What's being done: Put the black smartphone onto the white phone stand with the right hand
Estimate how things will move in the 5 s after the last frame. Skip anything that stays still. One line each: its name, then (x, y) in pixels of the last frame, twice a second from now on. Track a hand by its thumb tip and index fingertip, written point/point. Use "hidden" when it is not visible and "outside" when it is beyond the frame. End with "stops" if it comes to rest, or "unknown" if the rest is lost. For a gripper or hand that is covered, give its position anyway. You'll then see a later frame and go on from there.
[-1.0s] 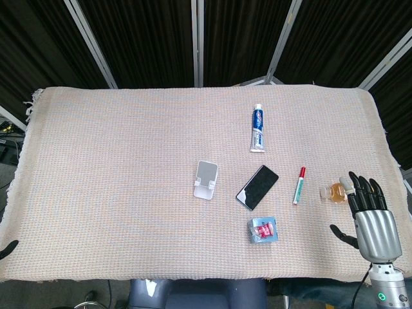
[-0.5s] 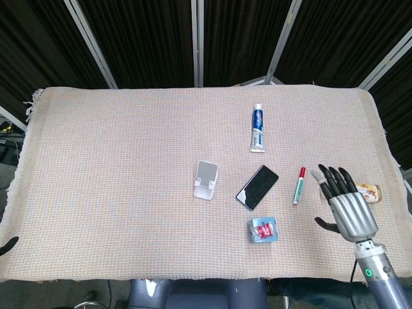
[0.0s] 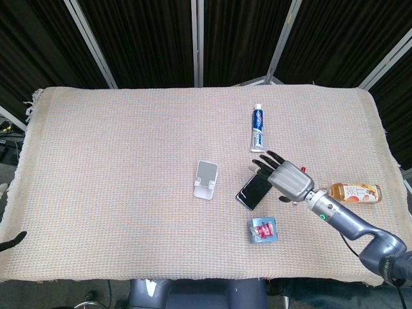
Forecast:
black smartphone: (257, 187) (257, 187) (257, 188) (257, 187) (253, 181) (237, 156) (211, 153) (203, 158) (205, 164) (206, 164) (210, 164)
right hand: (279, 198)/(250, 167) (267, 199)/(242, 180) (263, 196)/(240, 185) (262, 195)/(240, 186) (260, 190)/(238, 182) (243, 168)/(218, 164) (222, 160)/(197, 159) (215, 163)/(189, 162) (217, 168)/(192, 165) (218, 169)/(192, 165) (221, 169)/(197, 164)

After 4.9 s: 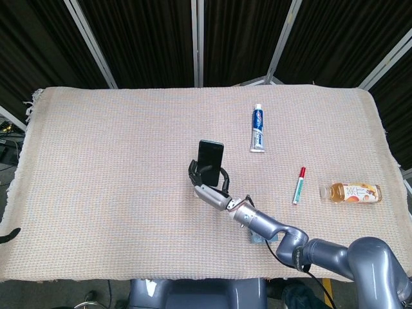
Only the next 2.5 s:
right hand: (221, 169)/(196, 164) (222, 170)/(199, 165) (222, 169)/(199, 164) (221, 170)/(195, 163) (222, 169)/(194, 162) (244, 151)/(211, 150)

